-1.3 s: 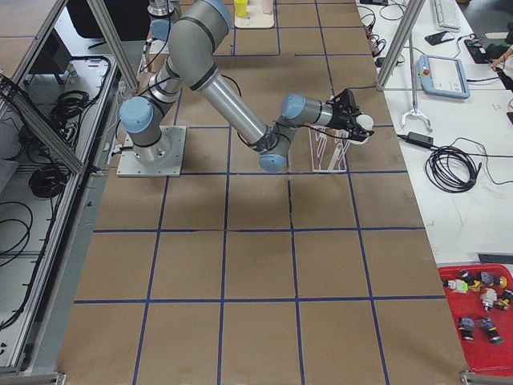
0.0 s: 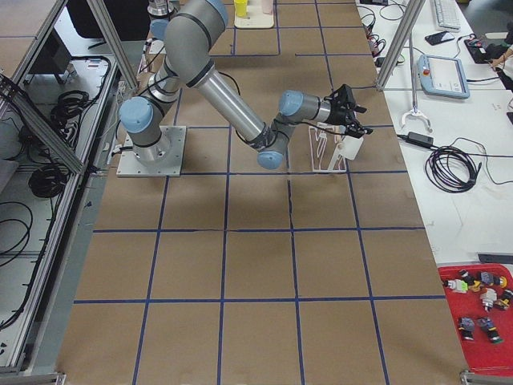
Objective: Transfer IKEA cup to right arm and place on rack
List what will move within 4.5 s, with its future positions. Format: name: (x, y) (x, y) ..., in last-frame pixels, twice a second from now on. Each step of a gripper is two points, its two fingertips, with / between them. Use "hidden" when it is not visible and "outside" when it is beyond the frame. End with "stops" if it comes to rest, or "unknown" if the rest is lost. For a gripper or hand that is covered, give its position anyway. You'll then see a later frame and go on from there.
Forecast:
robot's right gripper: (367, 111)/(372, 130) (362, 68)/(372, 87) (346, 46)/(351, 68) (312, 51)/(313, 72) (273, 60)/(271, 78) (256, 54)/(254, 70) (255, 53)/(252, 69) (260, 54)/(257, 70) stops

